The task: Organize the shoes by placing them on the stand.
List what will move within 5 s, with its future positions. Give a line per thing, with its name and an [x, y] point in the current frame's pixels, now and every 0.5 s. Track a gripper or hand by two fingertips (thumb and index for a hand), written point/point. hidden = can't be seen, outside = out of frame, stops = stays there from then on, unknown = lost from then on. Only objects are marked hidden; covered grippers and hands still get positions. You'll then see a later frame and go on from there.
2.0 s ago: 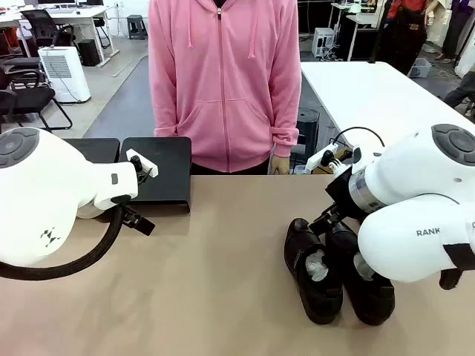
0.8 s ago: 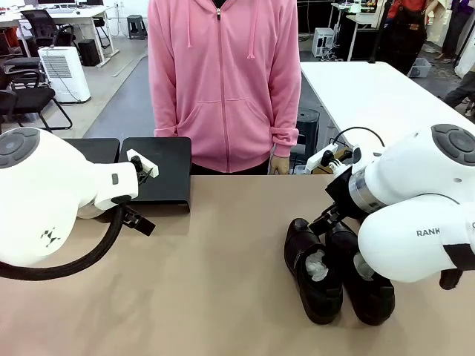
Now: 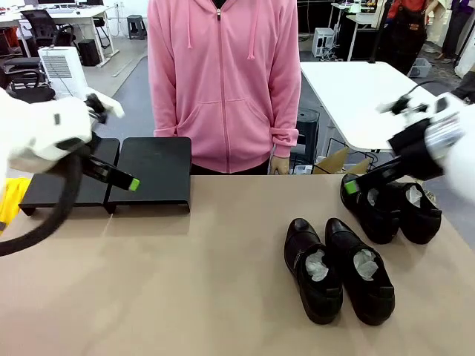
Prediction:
black leather shoe: [370, 208] [370, 208] [370, 208] [366, 202] [345, 173] [266, 130] [231, 108] [235, 102] [239, 96] [242, 98] [247, 102]
wooden shoe brush: hidden hidden hidden hidden hidden hidden hidden hidden [222, 82] [219, 90] [234, 88]
hand on the left: outside outside outside outside outside outside outside outside [225, 73]/[232, 67] [221, 80]/[226, 79] [239, 78]/[244, 73]
hand on the right: [272, 174]/[281, 179] [291, 169]/[301, 170] [315, 171]/[330, 168] [346, 191]/[372, 181] [327, 165]/[349, 157] [271, 124]/[268, 136] [249, 103]/[233, 125] [255, 98]/[238, 120] [260, 93]/[243, 115] [263, 93]/[246, 116] [267, 96]/[249, 118]
robot's left gripper: [133, 185]/[104, 169] [76, 171]/[57, 162] [39, 179]/[25, 175] stops
robot's right gripper: [378, 176]/[351, 186] [438, 165]/[419, 167] [470, 166]/[455, 164] [468, 168]/[453, 164] [469, 168]/[454, 165] [458, 169]/[444, 168] [412, 180]/[392, 184] [353, 217]/[321, 219] [359, 216]/[328, 218] [373, 235]/[329, 237] [368, 252]/[339, 253]

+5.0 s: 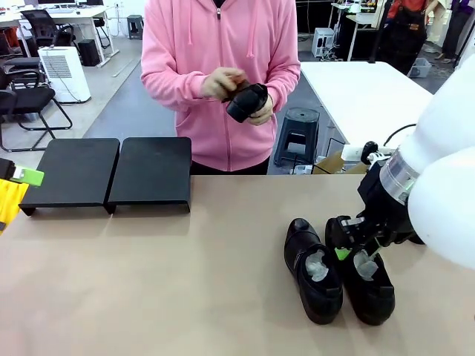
black leather shoe: [314, 271] [314, 271] [314, 271] [314, 271] [314, 271] [314, 271] [313, 267] [302, 248] [243, 251] [209, 261] [209, 280]
black leather shoe: [247, 102] [249, 97] [250, 99] [250, 105] [249, 112] [249, 115] [249, 115] [251, 111] [247, 100] [245, 95] [245, 100]
wooden shoe brush: [234, 88] [233, 82] [232, 84] [232, 92] [231, 99] [233, 101] [236, 101] [229, 96] [225, 89] [225, 83] [231, 79]
hand on the left: [239, 78]/[244, 73] [236, 73]/[244, 69] [235, 76]/[243, 73] [235, 83]/[243, 83] [235, 90]/[243, 93] [237, 92]/[247, 96] [240, 90]/[254, 96] [232, 87]/[244, 90] [225, 79]/[234, 79] [224, 73]/[231, 70] [232, 70]/[240, 65]
hand on the right: [267, 96]/[249, 118] [268, 94]/[253, 115] [268, 93]/[255, 112] [267, 92]/[257, 111] [266, 91]/[258, 109] [267, 90]/[261, 109] [265, 90]/[258, 109] [268, 90]/[260, 109] [265, 87]/[252, 110] stops
robot's right gripper: [368, 252]/[339, 253] [349, 269]/[333, 270] [344, 277]/[328, 277] [344, 274]/[329, 274] [341, 280]/[326, 280] [334, 287]/[327, 286] [332, 286]/[330, 286] [332, 257]/[331, 257] [251, 255]/[249, 254] [223, 282]/[221, 281] [229, 290]/[216, 288]

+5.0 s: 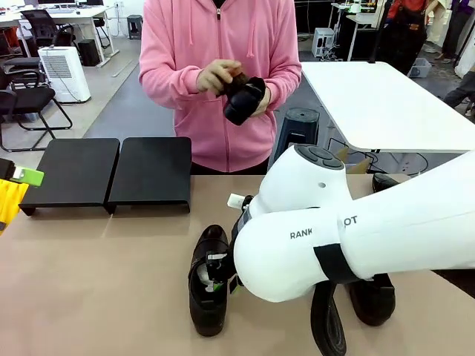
black leather shoe: [245, 100] [253, 99] [259, 97] [259, 101] [260, 103] [260, 104] [265, 107] [267, 108] [281, 111] [282, 108] [275, 105]
wooden shoe brush: [231, 79] [233, 80] [234, 79] [235, 80] [240, 83] [243, 85] [242, 89] [244, 91] [240, 98] [240, 94] [240, 90]
hand on the left: [232, 70]/[240, 65] [235, 70]/[245, 65] [237, 70]/[246, 64] [239, 72]/[249, 68] [246, 75]/[257, 72] [247, 77]/[258, 74] [243, 81]/[252, 79] [247, 83]/[259, 80] [243, 90]/[253, 88] [242, 85]/[251, 83] [240, 82]/[249, 80]
hand on the right: [266, 88]/[251, 113] [270, 88]/[248, 109] [272, 85]/[239, 108] [274, 88]/[250, 120] [276, 88]/[262, 123] [275, 88]/[260, 124] [263, 87]/[258, 127] [265, 88]/[262, 128] [272, 92]/[273, 129] [279, 89]/[271, 126] [280, 87]/[268, 121]
robot's left gripper: [39, 180]/[24, 177] [39, 180]/[24, 177] [39, 180]/[24, 177] [39, 180]/[24, 177] [83, 187]/[63, 180] [157, 250]/[118, 245] [185, 261]/[143, 266] [201, 258]/[159, 263] [210, 261]/[167, 266] [256, 281]/[209, 284] [256, 271]/[211, 275]
robot's right gripper: [229, 290]/[216, 288] [248, 280]/[216, 274] [258, 276]/[217, 268] [257, 277]/[217, 269] [335, 245]/[293, 234] [420, 217]/[375, 195] [432, 229]/[388, 205] [430, 226]/[385, 202] stops

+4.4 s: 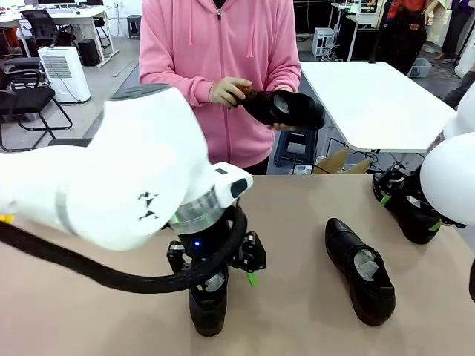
black leather shoe: [209, 280] [209, 280] [209, 280] [209, 280] [209, 280] [209, 280] [199, 273] [145, 236] [99, 196] [75, 168] [77, 170]
black leather shoe: [284, 109] [277, 105] [270, 102] [264, 103] [260, 109] [255, 114] [254, 115] [258, 98] [270, 96] [278, 104] [272, 114]
wooden shoe brush: [240, 94] [240, 91] [240, 87] [242, 87] [246, 89] [249, 94] [247, 100] [240, 93] [231, 89] [209, 95] [208, 112]
hand on the left: [242, 86]/[252, 84] [241, 83]/[250, 81] [239, 79]/[248, 78] [243, 79]/[253, 78] [249, 80]/[261, 80] [255, 84]/[269, 86] [252, 89]/[262, 98] [240, 83]/[246, 93] [230, 79]/[236, 88] [210, 84]/[212, 94] [210, 102]/[212, 114]
hand on the right: [279, 90]/[272, 127] [280, 88]/[269, 122] [280, 85]/[265, 117] [277, 85]/[267, 115] [271, 87]/[273, 114] [265, 89]/[275, 114] [265, 90]/[271, 116] [271, 83]/[269, 108] [272, 81]/[266, 109] [268, 85]/[261, 114] [263, 94]/[267, 116]
robot's left gripper: [252, 281]/[205, 283] [257, 272]/[211, 277] [254, 276]/[211, 281] [254, 284]/[212, 287] [244, 289]/[218, 290] [231, 292]/[226, 292] [231, 287]/[230, 287] [188, 250]/[187, 250] [102, 204]/[100, 204] [82, 178]/[80, 178] [83, 180]/[82, 180]

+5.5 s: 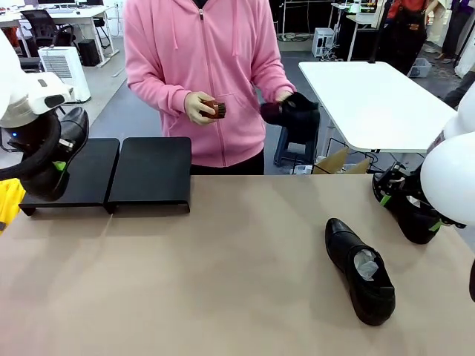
black leather shoe: [294, 117] [350, 184] [364, 208] [367, 211] stops
black leather shoe: [408, 208] [408, 208] [408, 208] [408, 208] [408, 208] [408, 208] [408, 208] [408, 208] [402, 186] [396, 164] [305, 124]
wooden shoe brush: [212, 109] [220, 116] [224, 117] [226, 119] [220, 120] [213, 122] [217, 122] [226, 123] [229, 125] [231, 127] [222, 124]
hand on the left: [214, 99]/[215, 113] [223, 107]/[221, 120] [228, 108]/[224, 122] [230, 108]/[227, 123] [222, 111]/[222, 125] [216, 112]/[217, 126] [219, 112]/[220, 127] [229, 113]/[228, 129] [232, 115]/[230, 131] [234, 117]/[232, 133] [224, 115]/[225, 131]
hand on the right: [278, 101]/[295, 108] [335, 166]/[364, 166] [352, 188]/[377, 182] [355, 190]/[379, 184] [299, 162]/[312, 162] [271, 164]/[275, 168] [291, 167]/[301, 168] [377, 180]/[413, 169] [374, 164]/[402, 160] [371, 148]/[390, 151] [289, 113]/[308, 133]
robot's left gripper: [61, 167]/[60, 167] [58, 160]/[56, 160] [54, 162]/[52, 162] [55, 163]/[53, 162] [59, 165]/[58, 164] [67, 165]/[52, 162] [75, 161]/[43, 156] [77, 164]/[42, 159] [78, 163]/[43, 157] [80, 139]/[41, 129] [118, 173]/[82, 158]

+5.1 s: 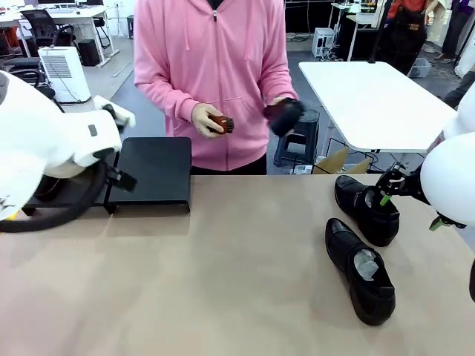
black leather shoe: [361, 271] [361, 271] [361, 271] [361, 271] [361, 271] [361, 271] [360, 271] [360, 271] [347, 267] [317, 255] [298, 248]
black leather shoe: [284, 116] [260, 116] [259, 108] [258, 100] [262, 99] [266, 98] [268, 93] [263, 91] [263, 94] [263, 100] [263, 103]
wooden shoe brush: [220, 124] [209, 129] [224, 109] [238, 89] [251, 82] [245, 89] [246, 85] [239, 83] [237, 84] [235, 93] [233, 99]
hand on the left: [222, 115]/[223, 131] [212, 119]/[212, 135] [226, 99]/[230, 106] [241, 79]/[247, 76] [257, 73]/[266, 69] [248, 77]/[256, 74] [248, 74]/[256, 70] [238, 73]/[242, 75] [237, 73]/[243, 80] [237, 83]/[245, 90] [237, 89]/[246, 96]
hand on the right: [270, 106]/[289, 131] [249, 105]/[263, 133] [262, 98]/[263, 125] [274, 90]/[264, 117] [282, 90]/[267, 117] [285, 92]/[266, 117] [283, 92]/[260, 113] [279, 92]/[267, 112] [277, 92]/[279, 105] [270, 89]/[275, 97] [266, 88]/[272, 92]
robot's left gripper: [128, 186]/[93, 170] [130, 211]/[98, 198] [133, 203]/[102, 198] stops
robot's right gripper: [430, 226]/[386, 202] [423, 229]/[376, 207] [392, 243]/[342, 230] [376, 268]/[329, 265] [367, 276]/[323, 276] [358, 283]/[317, 282] [355, 287]/[321, 286] [349, 286]/[335, 286] [347, 282]/[344, 282] [337, 250]/[334, 250] [263, 274]/[261, 274]

